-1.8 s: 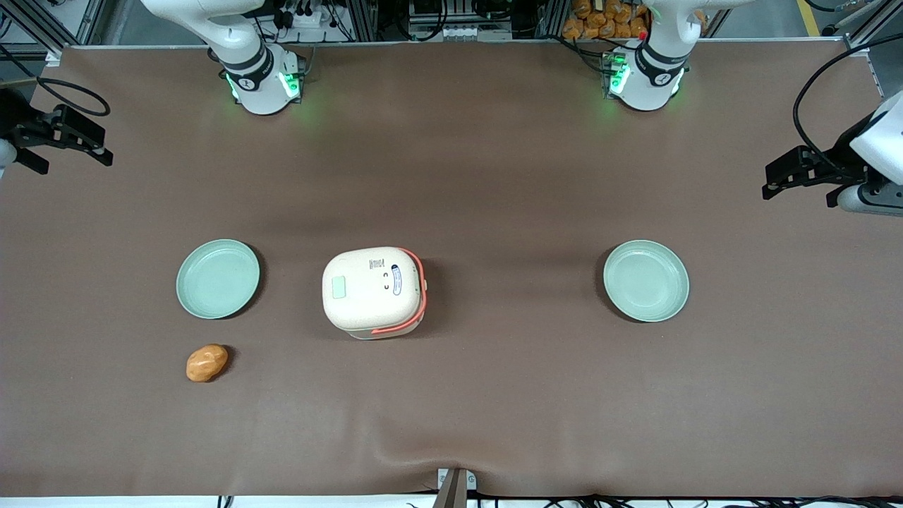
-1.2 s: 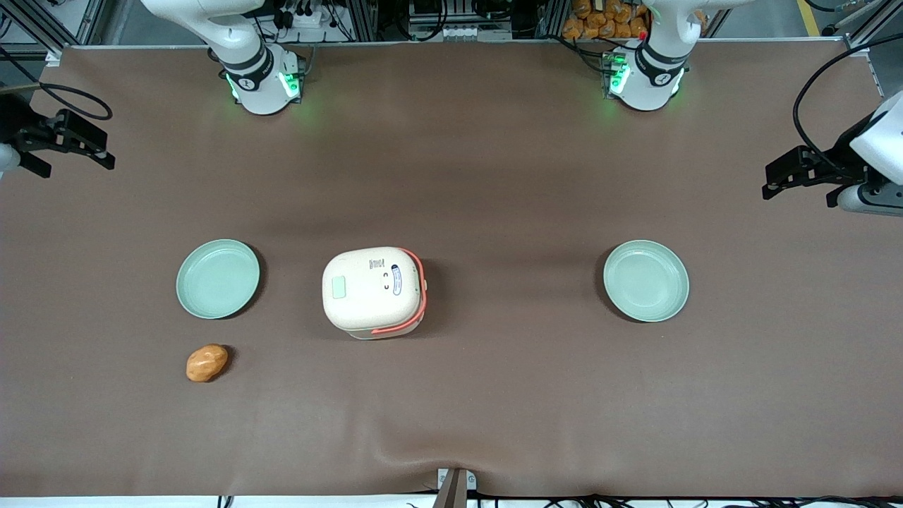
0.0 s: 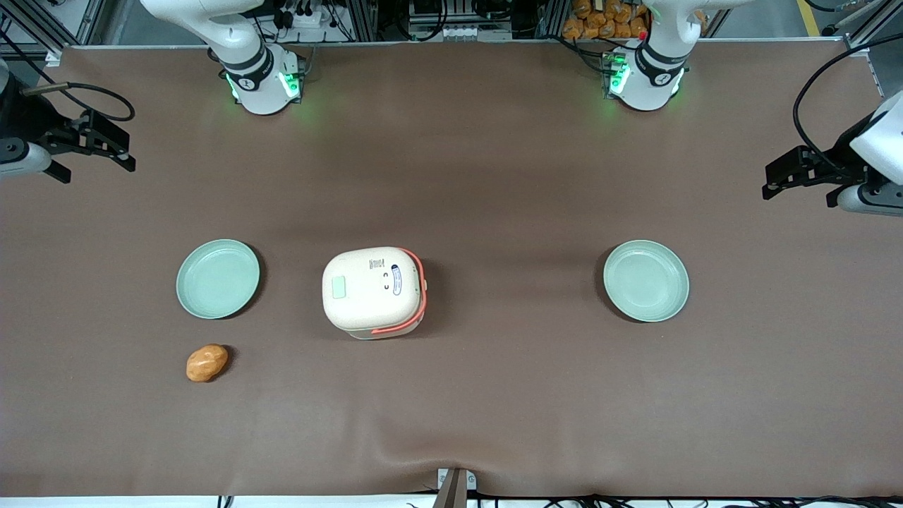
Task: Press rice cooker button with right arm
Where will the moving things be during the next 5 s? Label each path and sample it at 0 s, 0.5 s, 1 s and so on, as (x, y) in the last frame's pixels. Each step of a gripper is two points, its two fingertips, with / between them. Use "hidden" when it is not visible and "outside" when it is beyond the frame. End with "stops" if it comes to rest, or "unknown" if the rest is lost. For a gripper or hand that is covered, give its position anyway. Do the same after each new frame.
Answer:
gripper: (73, 178)/(133, 167) (72, 179)/(132, 168) (73, 179)/(133, 168) (75, 179)/(135, 168) (80, 178)/(140, 166) (199, 205)/(248, 195) (292, 257)/(298, 256) (321, 279)/(321, 279) (335, 290)/(335, 290) stops

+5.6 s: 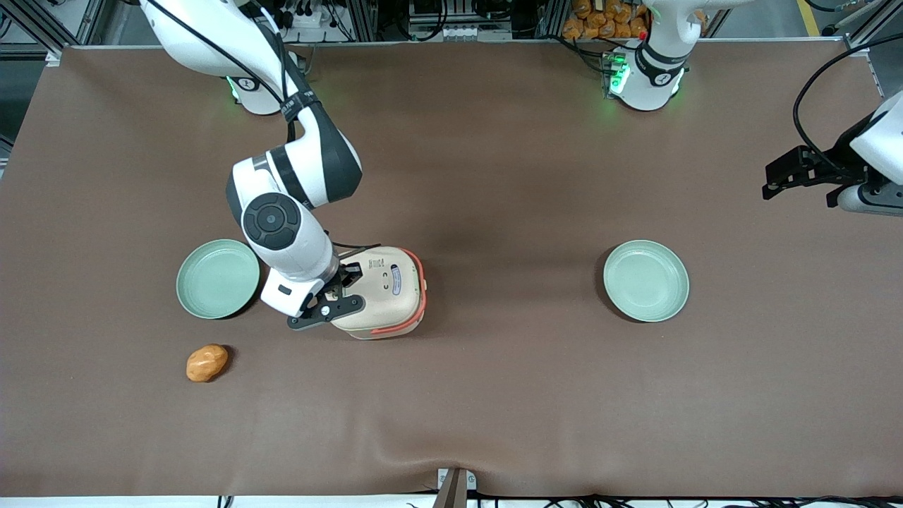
gripper: (337, 292)/(338, 291) (336, 292)/(336, 292) (304, 274)/(313, 271) (191, 250)/(241, 243) (112, 204)/(171, 200) (83, 198)/(141, 194) (74, 196)/(131, 190) (71, 195)/(129, 189) (65, 194)/(124, 188) (59, 191)/(119, 186) (56, 189)/(116, 184)

